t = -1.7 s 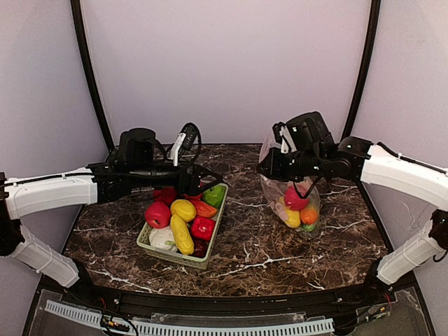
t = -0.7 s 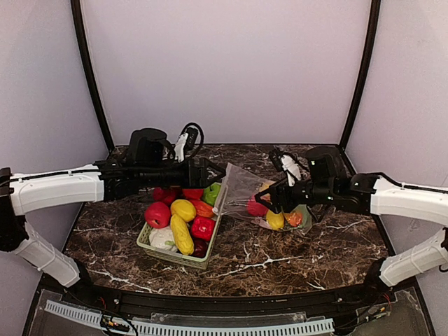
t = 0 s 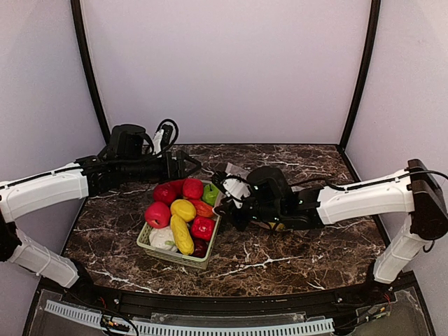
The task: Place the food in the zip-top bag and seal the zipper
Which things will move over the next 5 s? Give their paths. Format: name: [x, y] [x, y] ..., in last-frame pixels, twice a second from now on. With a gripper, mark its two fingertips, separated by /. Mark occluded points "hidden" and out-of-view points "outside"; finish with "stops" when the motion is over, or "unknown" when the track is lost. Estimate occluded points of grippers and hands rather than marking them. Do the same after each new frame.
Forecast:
clear zip-top bag: [260, 201] [260, 201] [260, 201] [260, 201] [260, 201] [260, 201] [263, 198] [263, 196] [254, 201] [236, 220] [228, 229]
pinkish-red round toy fruit: hidden hidden hidden [257, 206] hidden hidden hidden hidden [260, 203] [251, 229] [243, 239]
yellow oblong toy fruit: [275, 218] hidden hidden [275, 218] [275, 218] hidden hidden [269, 218] [260, 229] [258, 254] [255, 262]
pale orange toy peach: hidden hidden [270, 190] hidden hidden [270, 190] hidden hidden hidden [225, 242] [218, 257]
white and green toy cabbage: hidden hidden hidden [300, 212] hidden hidden hidden hidden [265, 242] [252, 265] [246, 275]
small toy orange: hidden hidden hidden [294, 218] [294, 218] hidden hidden hidden [278, 227] hidden hidden
robot's left gripper: [183, 170]/[200, 165] [181, 170]/[198, 165] [184, 170]/[200, 169] [209, 138]/[218, 147] [187, 161]/[203, 163] [173, 166]/[190, 164] [172, 166]/[188, 164] [184, 158]/[196, 160] [212, 128]/[217, 140] [238, 129]/[242, 144] [256, 169]/[257, 175]
robot's right gripper: [216, 210]/[222, 203] [214, 217]/[219, 209] [223, 202]/[224, 202] [243, 169]/[244, 168] [230, 210]/[241, 198] [212, 218]/[223, 201] [219, 205]/[220, 203] [243, 163]/[244, 162] [251, 178]/[251, 177] [257, 173]/[257, 173] [255, 179]/[255, 178]

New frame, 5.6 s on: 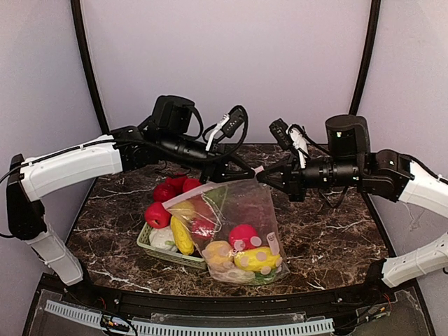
clear zip-top bag: [230, 228] [241, 214] [248, 210] [250, 208] [250, 208] [254, 207] [257, 208] [261, 210] [265, 211] [265, 211] [261, 210]
pinkish-red round toy fruit: [243, 238] [246, 224] [250, 221] [255, 221] stops
yellow oblong toy fruit: [258, 260] [262, 243] [266, 237] [267, 238] stops
pale orange toy peach: [219, 255] [226, 242] [230, 236] [231, 229] stops
white and green toy cabbage: [247, 274] [243, 259] [243, 253] stops
robot's left gripper: [251, 173]/[251, 174] [207, 176]/[207, 177] [189, 183]/[190, 186] [186, 186]/[195, 195] [199, 177]/[204, 178] [205, 174]/[205, 174] [210, 173]/[210, 173] [213, 175]/[213, 175] [217, 175]/[217, 175] [218, 174]/[220, 177] [219, 172]/[219, 172]
robot's right gripper: [260, 176]/[260, 175] [285, 162]/[286, 162] [294, 167]/[294, 167] [295, 168]/[296, 167] [296, 168]/[296, 168] [293, 170]/[298, 166] [269, 142]/[281, 130] [229, 164]/[234, 155] [216, 166]/[218, 161] [216, 166]/[216, 165] [223, 165]/[223, 164]

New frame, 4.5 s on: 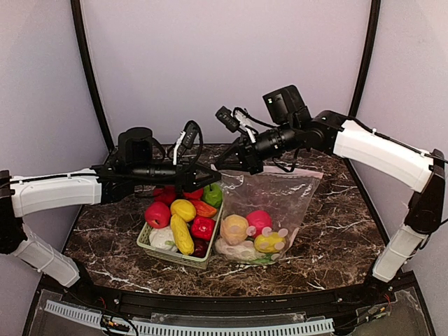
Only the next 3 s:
clear zip-top bag: [265, 211] [261, 210] [249, 206] [260, 203] [265, 202] stops
pinkish-red round toy fruit: [258, 223] [256, 222] [252, 217] [261, 217] stops
pale orange toy peach: [234, 230] [231, 229] [225, 225] [234, 221] stops
robot's left gripper: [218, 174]/[220, 177] [219, 172]/[219, 172] [195, 164]/[195, 164] [190, 162]/[193, 164] [169, 158]/[180, 157] [96, 162]/[114, 153] [67, 166]/[92, 162]
robot's right gripper: [216, 166]/[216, 165] [223, 165]/[223, 164] [299, 166]/[299, 165] [298, 174]/[309, 162] [304, 151]/[329, 150] [342, 154]/[365, 161] [348, 154]/[371, 157]

